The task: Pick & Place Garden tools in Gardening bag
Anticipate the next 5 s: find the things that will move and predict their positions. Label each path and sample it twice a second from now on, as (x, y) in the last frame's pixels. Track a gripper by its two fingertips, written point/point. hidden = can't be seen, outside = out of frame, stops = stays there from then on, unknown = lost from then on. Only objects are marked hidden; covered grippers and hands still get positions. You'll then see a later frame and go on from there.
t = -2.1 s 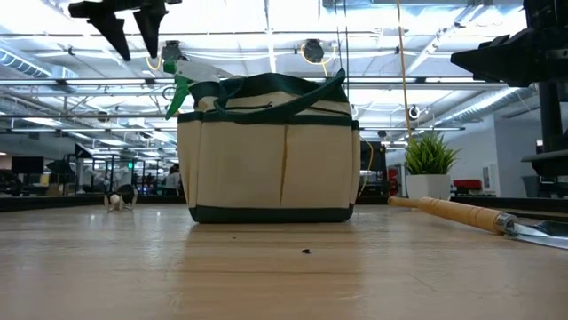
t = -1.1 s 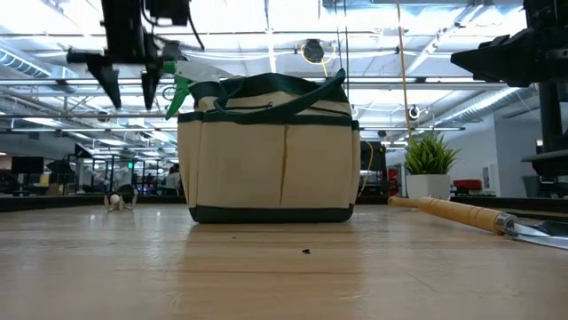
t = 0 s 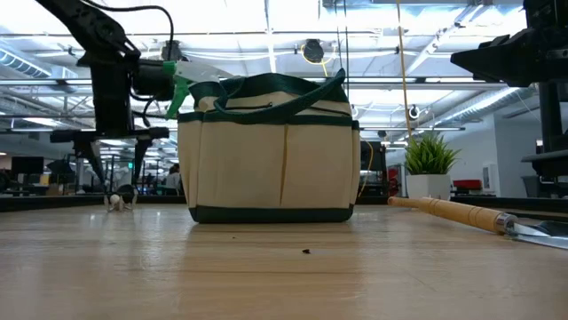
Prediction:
hand rake with wooden handle: (119, 202) (119, 202) (118, 202) (119, 202) (136, 188) hidden hidden hidden (202, 8) (227, 1) (269, 0)
robot's left gripper: (105, 184)/(138, 181) (106, 203)/(139, 198) (114, 213)/(136, 210) (126, 209)/(135, 208) (143, 196)/(150, 194) (185, 127)/(190, 122) (208, 63)/(210, 56) (216, 24)/(215, 15) (216, 0)/outside outside outside
robot's right gripper: (453, 59)/(452, 59) (453, 59)/(452, 59) (453, 59)/(452, 59) (453, 59)/(452, 59) (453, 59)/(452, 59) (453, 55)/(452, 55) (453, 53)/(452, 53) (454, 16)/(454, 16) (441, 48)/(441, 49) stops

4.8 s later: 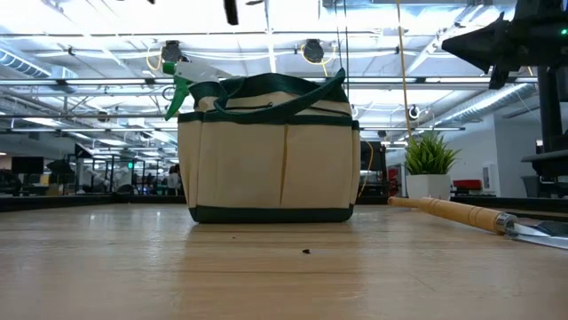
hand rake with wooden handle: (255, 0) (289, 1) (306, 3) (308, 3) (309, 3) stops
robot's right gripper: (442, 46)/(442, 46) (442, 42)/(442, 43) (442, 42)/(442, 42) (439, 35)/(439, 36) (433, 18)/(432, 18) outside outside outside/(339, 3) outside outside outside

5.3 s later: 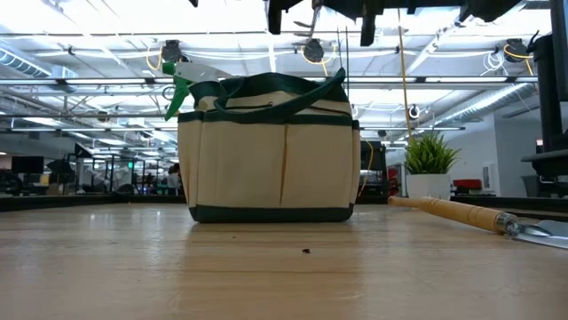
hand rake with wooden handle: (314, 3) (315, 4) (316, 4) (316, 5) (308, 28) (301, 51) (300, 86) (306, 105) (312, 110) (310, 107) hidden
robot's left gripper: outside outside outside (270, 17)/outside (257, 4)/outside outside outside (188, 14)/outside (186, 24)/outside (186, 26)/outside (185, 28)/outside
robot's right gripper: outside outside outside/(311, 0) outside outside/(301, 4) (287, 34)/(288, 40) (285, 69)/(287, 74) (292, 92)/(294, 96) (296, 102)/(298, 106) (294, 96)/(296, 101) (293, 93)/(297, 102)

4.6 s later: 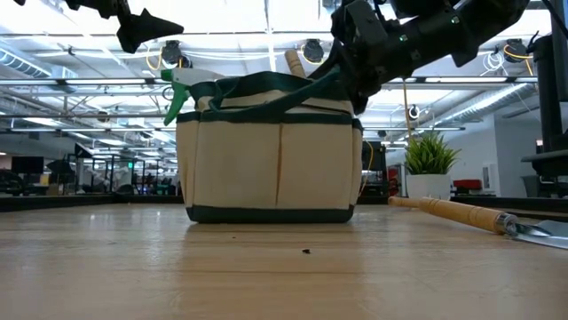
robot's right gripper: (294, 95)/(296, 101) (292, 90)/(296, 100) (287, 67)/(291, 76) (317, 55)/(319, 58) (333, 45)/(333, 46) (339, 59)/(340, 60) (386, 130)/(386, 128) (407, 155)/(400, 145) (423, 185)/(409, 174) (426, 201)/(410, 191) (423, 211)/(408, 201)

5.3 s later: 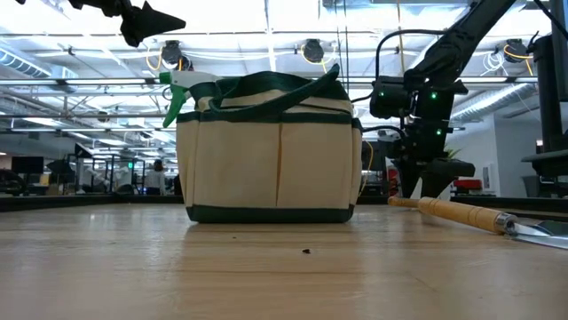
slim weeder with wooden handle: (426, 202) (426, 202) (421, 201) (416, 192) hidden hidden hidden hidden hidden hidden (269, 37)
robot's left gripper: (187, 23)/outside (187, 23)/outside (187, 23)/outside (189, 12)/outside stops
robot's right gripper: (423, 211)/(407, 202) (422, 217)/(414, 213) (418, 215)/(416, 213) (398, 182)/(398, 182) (371, 78)/(369, 84) outside outside outside outside outside (263, 19)/(265, 26)

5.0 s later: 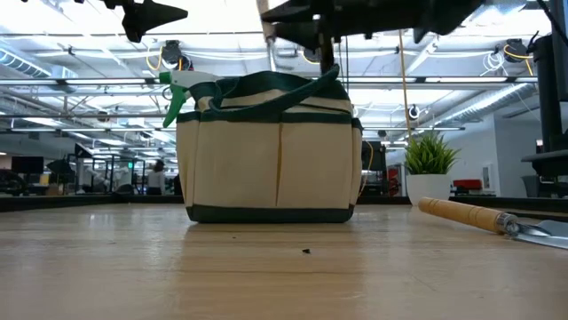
slim weeder with wooden handle: (269, 37) (264, 75) (281, 99) hidden hidden hidden hidden hidden hidden hidden hidden
robot's left gripper: (189, 13)/outside (189, 13)/outside (189, 13)/outside (189, 13)/outside (189, 13)/outside (189, 13)/outside (189, 13)/outside (189, 14)/outside (189, 11)/outside (152, 58)/(146, 9) (55, 100)/(68, 52)
robot's right gripper: (263, 19)/(265, 26) (250, 52)/(252, 58) (268, 94)/(270, 99) (280, 113)/(282, 117) (281, 112)/(284, 122) (277, 46)/(279, 61) (304, 6)/(305, 22) outside/(320, 1) outside (381, 5)/(381, 5) (407, 30)/(407, 30)

